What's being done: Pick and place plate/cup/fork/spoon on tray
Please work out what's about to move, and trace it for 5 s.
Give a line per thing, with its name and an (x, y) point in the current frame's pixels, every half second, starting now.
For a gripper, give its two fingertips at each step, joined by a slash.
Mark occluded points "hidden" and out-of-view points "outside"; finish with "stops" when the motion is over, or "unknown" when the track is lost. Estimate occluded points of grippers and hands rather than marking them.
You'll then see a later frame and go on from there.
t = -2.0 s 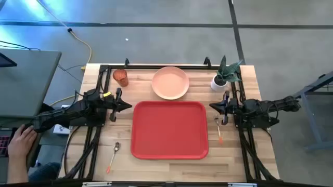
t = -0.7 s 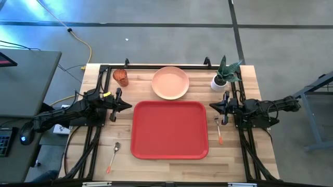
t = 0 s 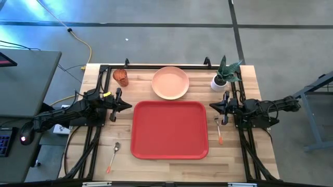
robot's left gripper: (132, 106)/(132, 106) (132, 106)/(132, 106) (132, 106)/(132, 106) (131, 104)/(131, 104) (128, 102)/(128, 102) (130, 104)/(130, 104) (132, 106)/(132, 106) (133, 105)/(133, 105) (133, 99)/(133, 100) (132, 96)/(133, 99) (132, 95)/(133, 98)
robot's right gripper: (210, 105)/(210, 105) (210, 105)/(210, 105) (209, 105)/(209, 105) (210, 105)/(210, 105) (210, 103)/(210, 103) (219, 86)/(219, 86) (204, 102)/(205, 102) (188, 90)/(188, 90) (172, 87)/(172, 87) (161, 89)/(161, 88) (177, 84)/(181, 81)

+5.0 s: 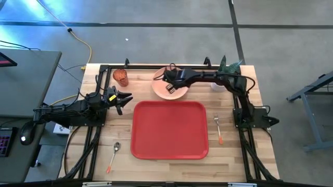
peach plate: (170, 83) (170, 83) (173, 82) (172, 87) (173, 102) (171, 131) (173, 137) (174, 135) (175, 131) (176, 128) (177, 125)
red tray: (170, 130) (170, 130) (170, 130) (170, 132) (170, 137) (170, 137) (170, 137) (171, 135) (173, 131) (174, 128) (174, 125)
robot's left gripper: (132, 95)/(133, 98) (131, 93)/(132, 96) (131, 92)/(132, 95) (129, 88)/(130, 91) (127, 85)/(129, 88) (128, 86)/(129, 89) (128, 86)/(129, 89) (128, 86)/(129, 89) (128, 86)/(129, 89) (129, 88)/(130, 91) (131, 91)/(132, 94)
robot's right gripper: (177, 84)/(181, 81) (187, 80)/(191, 78) (188, 82)/(190, 81) (188, 78)/(188, 77) (187, 87)/(187, 87) (183, 118)/(183, 118) (183, 119)/(185, 117) (183, 113)/(185, 110) (184, 103)/(186, 102) (183, 98)/(185, 96) (190, 104)/(192, 103)

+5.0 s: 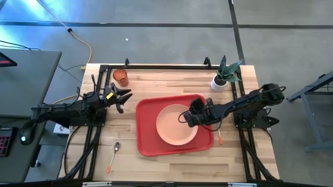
robot's left gripper: (131, 91)/(132, 94) (130, 89)/(132, 92) (129, 79)/(131, 82) (139, 87)/(141, 89) (142, 88)/(145, 92) (141, 90)/(143, 93) (130, 86)/(133, 89) (114, 74)/(118, 76) (109, 73)/(112, 75) (111, 75)/(114, 77) (115, 78)/(118, 80)
robot's right gripper: (190, 104)/(192, 103) (187, 104)/(190, 103) (187, 104)/(190, 103) (186, 101)/(189, 99) (181, 101)/(184, 99) (166, 99)/(168, 96) (152, 94)/(155, 89) (131, 89)/(134, 84) (132, 73)/(136, 70) (152, 85)/(155, 81) (177, 97)/(182, 95)

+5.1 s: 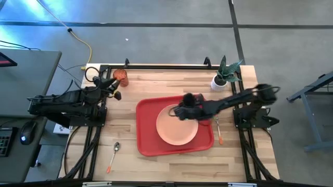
translucent orange cup: (121, 77) (121, 77) (121, 77) (121, 77) (120, 78) (120, 79) (120, 80) (121, 79) (123, 78) (131, 84) (144, 98)
robot's left gripper: (117, 78)/(120, 80) (118, 66)/(124, 68) (121, 65)/(126, 67) (119, 62)/(125, 64) (117, 67)/(123, 70) (116, 66)/(123, 70) (115, 69)/(121, 73) (117, 72)/(122, 76) (119, 77)/(122, 78) (130, 79)/(131, 79) (146, 93)/(146, 93)
robot's right gripper: (179, 100)/(184, 97) (187, 103)/(192, 100) (187, 111)/(190, 108) stops

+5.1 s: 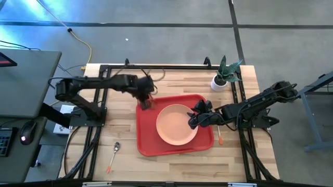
translucent orange cup: (147, 101) (146, 108) (146, 103) stops
robot's left gripper: (148, 98)/(148, 98) (146, 107)/(146, 107) (146, 99)/(146, 101) (149, 95)/(150, 101) (147, 92)/(148, 99) (145, 91)/(147, 99) (137, 107)/(140, 115) (129, 111)/(132, 119) (143, 130)/(143, 138) (143, 135)/(141, 141) (140, 124)/(139, 129)
robot's right gripper: (187, 113)/(191, 109) (187, 116)/(191, 113) (188, 119)/(191, 115) (188, 119)/(191, 115) (188, 118)/(191, 114) (187, 116)/(191, 112) (178, 117)/(181, 113) (168, 122)/(171, 118) (207, 121)/(213, 119) (218, 124)/(223, 124) (218, 124)/(218, 124)

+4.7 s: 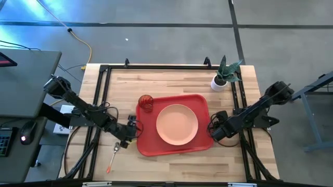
peach plate: (177, 125) (177, 125) (177, 125) (177, 125) (176, 125) (169, 126) stops
robot's left gripper: (141, 131)/(139, 137) (140, 123)/(140, 128) (141, 121)/(140, 126) (136, 123)/(135, 127) (134, 126)/(134, 130) (125, 124)/(125, 128) (117, 136)/(117, 141) (118, 144)/(117, 148) (119, 142)/(118, 147) (118, 141)/(117, 145) (116, 147)/(116, 148)
robot's right gripper: (217, 124)/(221, 124) (218, 123)/(218, 123) (206, 114)/(206, 114) (203, 116)/(204, 116) (197, 117)/(200, 117) (190, 118)/(193, 117) (165, 127)/(167, 124) (160, 133)/(162, 130) (163, 140)/(165, 137) stops

